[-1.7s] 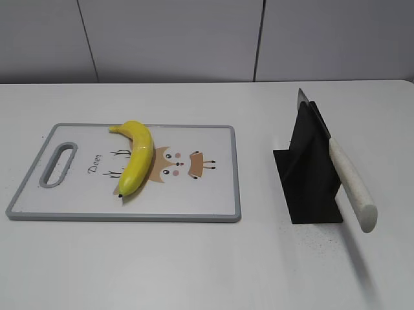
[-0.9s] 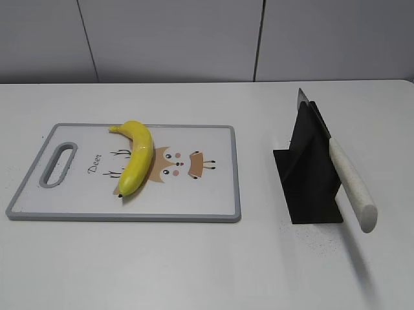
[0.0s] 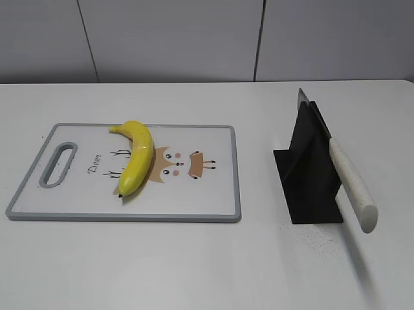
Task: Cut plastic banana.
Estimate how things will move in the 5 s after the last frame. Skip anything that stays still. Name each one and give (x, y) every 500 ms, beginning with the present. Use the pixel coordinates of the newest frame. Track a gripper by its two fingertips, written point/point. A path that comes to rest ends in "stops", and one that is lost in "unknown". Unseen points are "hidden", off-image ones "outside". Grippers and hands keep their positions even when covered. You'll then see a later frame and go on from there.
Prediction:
white-handled knife: (338, 159) (338, 159) (338, 159) (338, 159) (338, 159) (338, 159) (338, 159) (343, 142) (354, 104) (365, 65) (379, 12)
robot's right gripper: outside outside outside (403, 149)/outside (348, 173)/(393, 170) (331, 196)/(372, 193) (333, 201)/(369, 200) (347, 206)/(362, 206) (348, 202)/(364, 202) (369, 155)/(387, 155) (379, 57)/(397, 59)

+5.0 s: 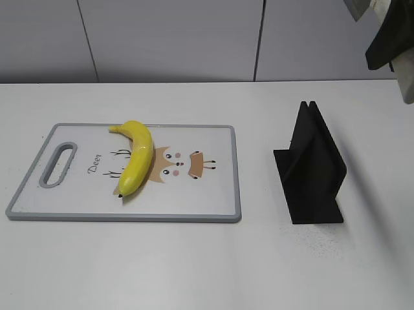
white-handled knife: (379, 12) (379, 10) (379, 10) (379, 10) (379, 11) (377, 12) (375, 13) (341, 24) (278, 51) (209, 82) (162, 103)
robot's left gripper: outside outside outside outside outside (79, 113)/(115, 124) (103, 160)/(135, 171) (58, 118)/(87, 135) (62, 72)/(74, 102) (76, 69)/(75, 98) (95, 74)/(92, 103)
robot's right gripper: (379, 57)/(397, 59) (380, 57)/(397, 58) (381, 56)/(398, 57) (382, 56)/(399, 57) (382, 56)/(399, 57) (379, 57)/(396, 57) (378, 57)/(395, 58) (363, 65)/(378, 62) (317, 96)/(320, 87) (257, 94)/(255, 84) (230, 99)/(228, 90)

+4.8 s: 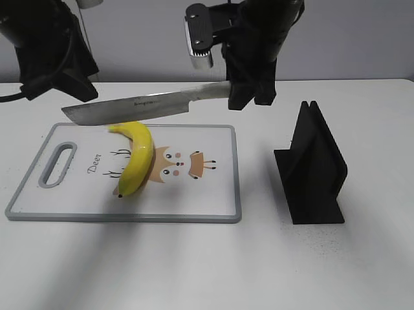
white-handled knife: (162, 103) (162, 103) (162, 103) (162, 105) (161, 106) (160, 111) (161, 123) (161, 131) stops
robot's left gripper: (93, 70)/(90, 99) (101, 81)/(97, 109) (109, 92)/(106, 113) (111, 106)/(109, 121) (113, 108)/(113, 114) (115, 118)/(115, 118) (121, 134)/(121, 134) (127, 152)/(127, 152) stops
robot's right gripper: (236, 104)/(234, 95) (228, 98)/(227, 89) (226, 107)/(225, 98) (224, 111)/(223, 103) (223, 113)/(222, 104) (220, 116)/(219, 108) (217, 128)/(216, 120) (216, 142)/(215, 135) stops

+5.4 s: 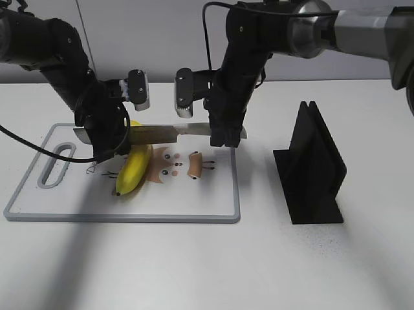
white-handled knife: (160, 133) (159, 133) (159, 134) (155, 128) (150, 119) (150, 107) (166, 75) (185, 43) (231, 15) (269, 23) (300, 71)
yellow plastic banana: (134, 156) (134, 156) (134, 156) (131, 157) (127, 157) stops
robot's left gripper: (127, 156)/(127, 156) (127, 157)/(127, 157) (127, 157)/(127, 157) (126, 135)/(125, 157) (123, 123)/(121, 146) (111, 75)/(111, 104) (68, 17)/(88, 42) outside/(33, 16) outside/(2, 35) outside outside
robot's right gripper: (215, 144)/(215, 137) (215, 144)/(214, 137) (215, 144)/(214, 136) (214, 148)/(213, 140) (203, 138)/(203, 130) (208, 117)/(208, 109) (218, 100)/(219, 92) (238, 77)/(244, 70) (234, 39)/(246, 38) (275, 56)/(290, 56) (309, 129)/(325, 129)

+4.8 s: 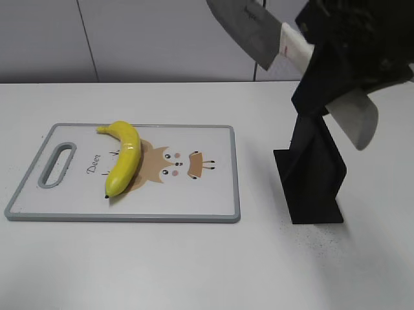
white-handled knife: (294, 55) (309, 96) (322, 131) (330, 140) (345, 138) (373, 132) (359, 145) (356, 151) (356, 148) (356, 146) (351, 155)
robot's right gripper: (300, 102)/(315, 102) (319, 156)/(335, 155) (328, 168)/(344, 168) (336, 193)/(352, 192) (362, 192)/(379, 191) (394, 185)/(412, 184) (366, 186)/(383, 186) (357, 187)/(373, 188) (361, 185)/(378, 185) (360, 184)/(377, 185) (355, 194)/(371, 194)

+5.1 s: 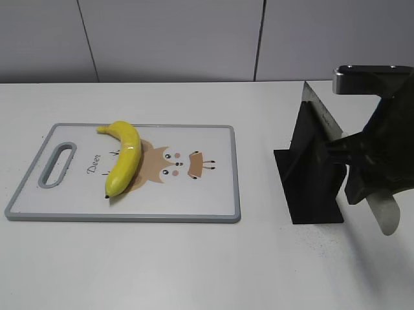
white-handled knife: (350, 158) (345, 157) (340, 156) (336, 153) stops
robot's right gripper: (354, 194)/(371, 195) (349, 190)/(365, 190) (344, 197)/(359, 196) (338, 189)/(352, 188) (325, 185)/(360, 184) (322, 165)/(373, 163) (369, 63)/outside outside outside outside outside

